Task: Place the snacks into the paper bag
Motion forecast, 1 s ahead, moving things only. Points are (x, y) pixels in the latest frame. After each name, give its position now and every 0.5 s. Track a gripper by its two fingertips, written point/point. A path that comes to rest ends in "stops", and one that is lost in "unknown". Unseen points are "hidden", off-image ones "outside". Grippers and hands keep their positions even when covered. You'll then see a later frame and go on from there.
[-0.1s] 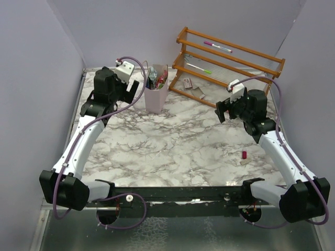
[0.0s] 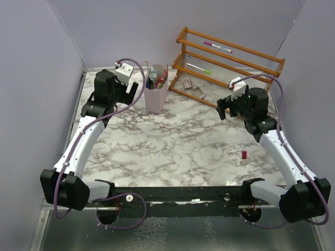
robot's right gripper: (216, 108)/(234, 98) (220, 92)/(239, 83) (226, 95)/(247, 86)

